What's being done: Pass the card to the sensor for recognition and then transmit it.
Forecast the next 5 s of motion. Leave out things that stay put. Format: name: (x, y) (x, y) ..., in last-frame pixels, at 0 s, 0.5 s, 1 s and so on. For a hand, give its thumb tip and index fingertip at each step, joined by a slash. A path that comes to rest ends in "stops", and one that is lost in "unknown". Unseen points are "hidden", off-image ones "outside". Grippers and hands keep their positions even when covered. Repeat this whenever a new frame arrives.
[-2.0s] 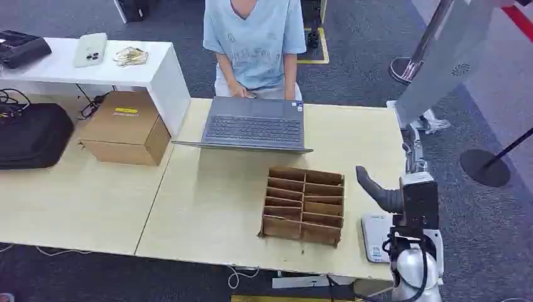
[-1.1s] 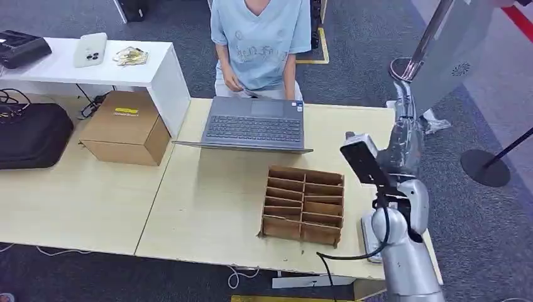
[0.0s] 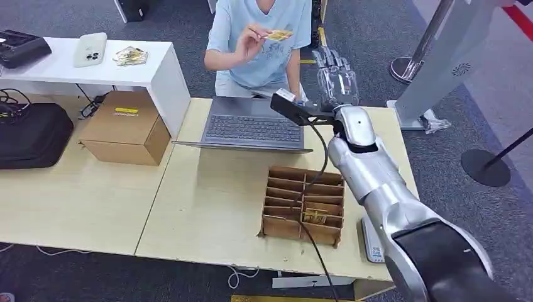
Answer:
gold printed card: (278, 35) (301, 96) (306, 90) (309, 79) (338, 82) (373, 111) (401, 150) (428, 190) (419, 225) (406, 231) (401, 229)
right robot hand: (300, 103)/(315, 52) (300, 104)/(313, 56) (301, 103)/(316, 69) (311, 87)/(317, 70) (342, 86)/(348, 79) (377, 115)/(385, 108) (405, 155)/(413, 148) (433, 196)/(442, 188) (426, 232)/(434, 219) (413, 239)/(422, 226) (408, 236)/(417, 223)
human hand on the left: (266, 38)/(271, 33) (289, 89)/(297, 87) (293, 88)/(301, 84) (295, 83)/(299, 75) (292, 65)/(297, 59) (279, 64)/(283, 61) (262, 78)/(263, 79) (245, 93)/(242, 97) (242, 96)/(238, 100) stops

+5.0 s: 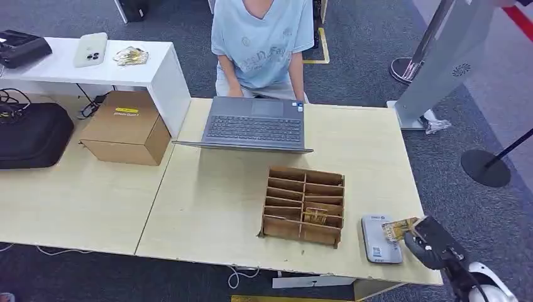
gold printed card: (401, 229) (394, 229) (393, 227) (394, 228) (393, 229) (391, 228) (387, 228) (384, 226) (385, 211) (385, 197) (384, 171)
right robot hand: (408, 236)/(417, 223) (399, 235)/(410, 223) (399, 234)/(409, 221) (400, 234)/(410, 221) (399, 236)/(409, 222) (397, 234)/(406, 221) (394, 233)/(402, 220) (391, 231)/(399, 218) (391, 216)/(399, 207) (391, 202)/(400, 195) (388, 177)/(397, 171)

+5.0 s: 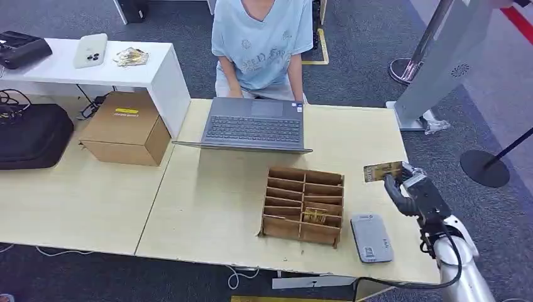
gold printed card: (384, 171) (389, 150) (362, 116) (332, 91) (313, 82) (310, 81) (310, 81) (310, 80) (298, 72) (230, 45) (208, 64)
right robot hand: (388, 177)/(397, 171) (394, 155)/(402, 150) (368, 122)/(376, 114) (336, 97)/(342, 87) (318, 88)/(322, 76) (315, 88)/(319, 74) (314, 88)/(320, 73) (313, 89)/(321, 69) (317, 94)/(336, 59) (346, 106)/(389, 72) (367, 131)/(412, 107)
human hand on the left: (242, 97)/(238, 101) (242, 97)/(238, 101) (242, 97)/(238, 101) (242, 96)/(239, 100) (262, 75)/(260, 84) (276, 73)/(275, 82) (288, 77)/(287, 85) (298, 80)/(297, 86) (287, 74)/(287, 80) (227, 51)/(232, 57) (215, 71)/(210, 73)

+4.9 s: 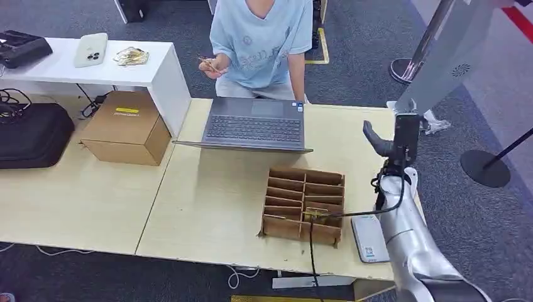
right robot hand: (366, 123)/(411, 101) (370, 164)/(416, 129) (367, 208)/(411, 164) (360, 230)/(386, 182) (348, 236)/(367, 186) (338, 229)/(346, 193) (334, 225)/(336, 204) (335, 226)/(337, 207) (338, 225)/(339, 215) (338, 224)/(338, 218) (338, 224)/(339, 210)
human hand on the left: (211, 64)/(205, 67) (234, 96)/(230, 99) outside outside outside outside outside outside outside outside outside

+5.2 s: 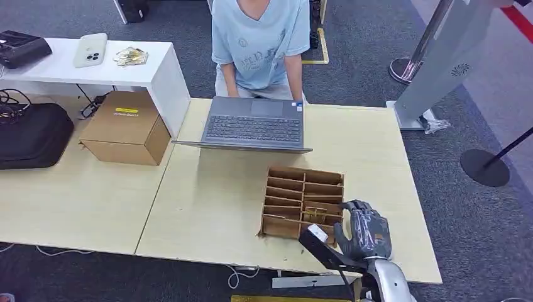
right robot hand: (337, 224)/(340, 206) (336, 224)/(339, 203) (335, 223)/(338, 200) (331, 222)/(333, 199) (323, 219)/(325, 196) (318, 215)/(321, 191) (319, 219)/(322, 193) (321, 219)/(323, 195) stops

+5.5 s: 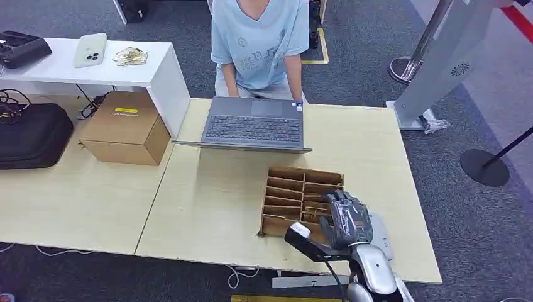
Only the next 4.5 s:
gold printed card: (315, 216) (314, 215) (313, 215) (311, 213) (310, 211) (310, 210) (311, 210) (307, 210) (291, 204) (298, 174)
gold printed card: (274, 217) (274, 214) (273, 210) (273, 205) (273, 199) stops
right robot hand: (322, 219)/(321, 198) (321, 218)/(320, 197) (320, 217)/(320, 197) (318, 216)/(318, 200) (316, 214)/(317, 206) (317, 214)/(317, 206) (317, 214)/(317, 207) (313, 213)/(314, 207) (300, 207)/(300, 200) (307, 181)/(308, 174)

